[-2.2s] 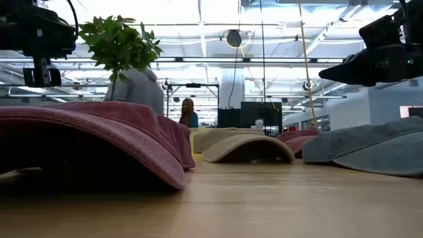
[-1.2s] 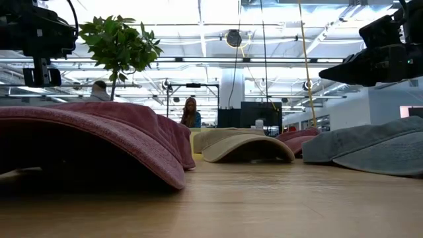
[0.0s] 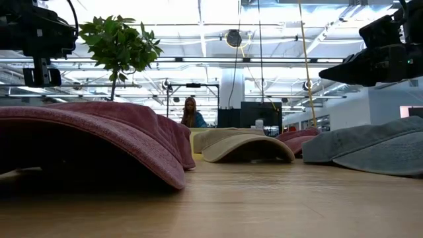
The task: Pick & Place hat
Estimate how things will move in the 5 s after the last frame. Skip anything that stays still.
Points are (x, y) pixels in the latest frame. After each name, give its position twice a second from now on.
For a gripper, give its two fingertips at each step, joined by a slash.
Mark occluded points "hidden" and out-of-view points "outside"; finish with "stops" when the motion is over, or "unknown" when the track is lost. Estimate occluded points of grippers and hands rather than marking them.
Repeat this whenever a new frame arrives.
robot's left gripper: (75, 37)/(74, 32) (78, 39)/(78, 34) (103, 57)/(103, 54) (106, 57)/(106, 55) (118, 37)/(117, 35) (136, 50)/(135, 49) (133, 26)/(132, 25) (126, 11)/(125, 10) (126, 9)/(125, 8) (120, 15)/(118, 13) (122, 17)/(120, 15)
robot's right gripper: (320, 78)/(320, 78) (319, 74)/(319, 74) (319, 68)/(318, 68) (317, 62)/(317, 62) (317, 61)/(317, 61) (312, 64)/(312, 64) (284, 50)/(284, 57) (261, 53)/(260, 60) (253, 73)/(251, 74) (254, 88)/(251, 84) (254, 122)/(252, 110)

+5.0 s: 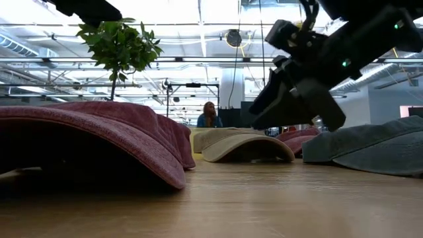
tan baseball cap: (243, 145) (241, 145) (240, 144) (239, 143) (238, 141) (239, 138) (245, 100) (260, 54) (268, 27) (266, 14) (268, 17)
robot's right gripper: (254, 122)/(252, 110) (259, 136)/(255, 123) (261, 138)/(259, 124) (260, 132)/(260, 123) (259, 124)/(259, 122) (260, 116)/(260, 115) (257, 59)/(257, 58) outside outside outside outside

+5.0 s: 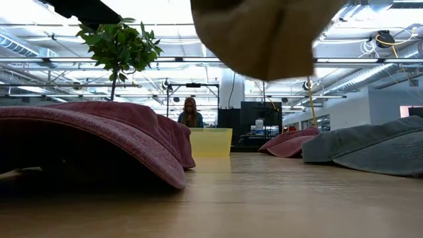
tan baseball cap: (268, 17) (315, 7) hidden hidden hidden hidden hidden hidden hidden hidden hidden

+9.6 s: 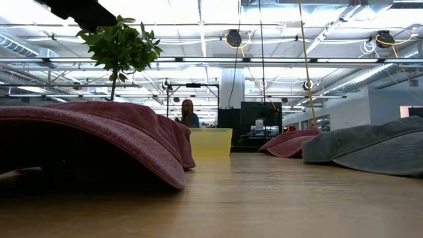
gray baseball cap: (374, 147) (374, 147) (374, 147) (374, 147) (372, 147) (362, 147) stops
clear plastic bin: hidden hidden hidden hidden (412, 99) (409, 110) (404, 99) stops

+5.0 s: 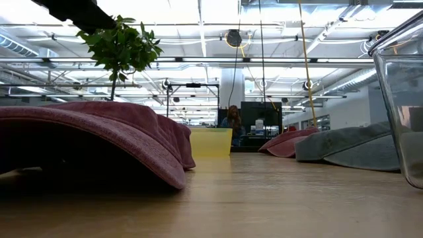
robot's left gripper: (116, 27)/(114, 25) (116, 27)/(114, 25) (118, 27)/(116, 26) (121, 21)/(119, 19) (120, 22)/(119, 21) (119, 25)/(117, 23) (99, 26)/(95, 24) (105, 32)/(102, 29) (101, 33)/(98, 30) stops
robot's right gripper: outside outside outside outside (267, 34)/(266, 38) (218, 59)/(218, 62) (215, 32)/(211, 42) (172, 42)/(169, 52) (134, 61)/(132, 72) (172, 80)/(169, 87) (262, 100)/(261, 102)

